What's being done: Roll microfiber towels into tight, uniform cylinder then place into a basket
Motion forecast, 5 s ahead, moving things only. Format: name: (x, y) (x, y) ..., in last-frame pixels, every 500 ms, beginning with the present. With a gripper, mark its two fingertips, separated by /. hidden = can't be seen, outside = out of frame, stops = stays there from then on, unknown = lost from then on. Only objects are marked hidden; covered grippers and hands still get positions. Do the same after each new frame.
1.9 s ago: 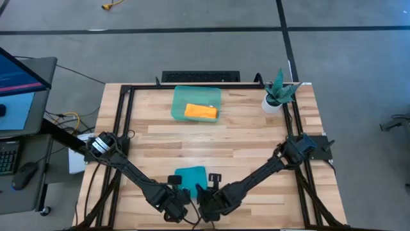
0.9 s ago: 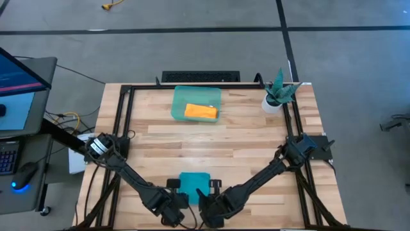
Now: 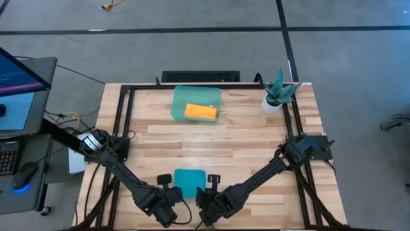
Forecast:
teal microfiber towel: (190, 183) (189, 176) (189, 172) stops
robot's left gripper: (175, 197)/(175, 197) (177, 188)/(177, 188) (176, 186)/(176, 187) (176, 185)/(176, 189) (180, 199)/(180, 203) (180, 184)/(180, 188) (180, 184)/(181, 188) (178, 173)/(179, 177) stops
robot's right gripper: (202, 194)/(202, 193) (206, 185)/(206, 185) (203, 180)/(204, 180) (204, 180)/(204, 180) (203, 180)/(204, 180) (204, 181)/(204, 181) (204, 181)/(204, 181) (204, 181)/(204, 181) (202, 183)/(203, 179) (209, 173)/(210, 168) (205, 193)/(204, 188)

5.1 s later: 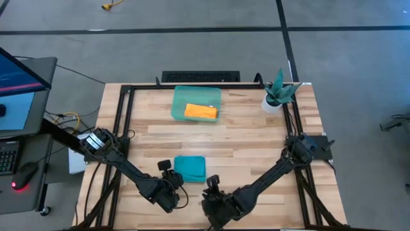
robot's left gripper: (178, 175)/(179, 179) (178, 175)/(179, 179) (178, 175)/(179, 179) (178, 175)/(179, 179) (178, 175)/(179, 179) (178, 175)/(179, 179) (178, 175)/(179, 179) (178, 175)/(179, 179) (177, 173)/(178, 179) (176, 183)/(176, 190) (177, 195)/(176, 202)
robot's right gripper: (204, 195)/(203, 190) (202, 193)/(200, 184) (199, 185)/(198, 177) (199, 185)/(198, 176) (199, 190)/(197, 181) (199, 184)/(198, 175) (198, 175)/(199, 167) (198, 172)/(198, 172) (198, 175)/(198, 175) (200, 182)/(200, 182) (200, 184)/(200, 183)

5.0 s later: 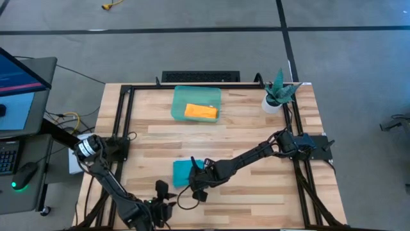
robot's left gripper: (177, 195)/(176, 202) (180, 184)/(180, 190) (178, 176)/(178, 181) (176, 178)/(177, 184) stops
robot's right gripper: (200, 184)/(200, 183) (200, 186)/(200, 185) (201, 189)/(201, 189) (201, 194)/(202, 190) (206, 199)/(207, 194) (209, 209)/(207, 204) (202, 203)/(199, 195) (201, 193)/(199, 184) (203, 185)/(202, 178) (203, 183)/(203, 177) (204, 184)/(204, 183)

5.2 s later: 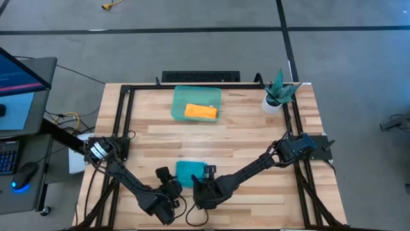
teal microfiber towel: (191, 175) (190, 174) (190, 174) (191, 173) (192, 173) (194, 175) (190, 189) (188, 198) stops
robot's left gripper: (177, 177)/(179, 184) (173, 176)/(175, 184) (176, 189)/(176, 197) (180, 178)/(179, 185) (181, 174)/(180, 182) (181, 176)/(181, 178) (174, 194)/(174, 194) (170, 206)/(170, 207) (170, 204)/(170, 205) stops
robot's right gripper: (204, 184)/(204, 184) (204, 185)/(204, 185) (204, 185)/(204, 185) (204, 185)/(204, 185) (205, 187)/(205, 187) (206, 191)/(206, 191) (203, 209)/(203, 209) (201, 217)/(201, 216) (202, 213)/(202, 208) (201, 228)/(199, 222) (196, 214)/(195, 210)

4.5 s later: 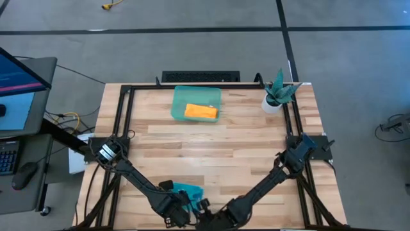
teal microfiber towel: (187, 196) (187, 196) (187, 195) (188, 194) (188, 193) (190, 194) (192, 191) stops
robot's left gripper: (171, 204)/(171, 204) (172, 202)/(172, 202) (172, 201)/(172, 202) (175, 199)/(175, 200) (177, 198)/(177, 199) (178, 198)/(178, 198) (180, 196)/(180, 196) (180, 195)/(180, 195) stops
robot's right gripper: (201, 228)/(199, 222) (196, 214)/(195, 210) (196, 201)/(195, 197) (202, 201)/(201, 197) (190, 192)/(190, 189) (199, 197)/(199, 196) (203, 206)/(202, 206) (201, 193)/(201, 193) (199, 194)/(199, 194) (201, 200)/(201, 200) (203, 197)/(203, 197)

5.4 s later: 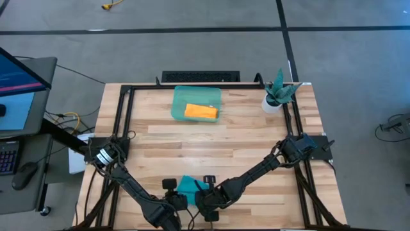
robot's left gripper: (180, 195)/(180, 196) (179, 197)/(179, 198) (179, 192)/(179, 193) (181, 191)/(181, 197) (182, 194)/(182, 201) (185, 211)/(184, 218) (188, 210)/(186, 217) (191, 205)/(190, 212) (192, 196)/(191, 204) (190, 194)/(190, 201) (195, 198)/(195, 206)

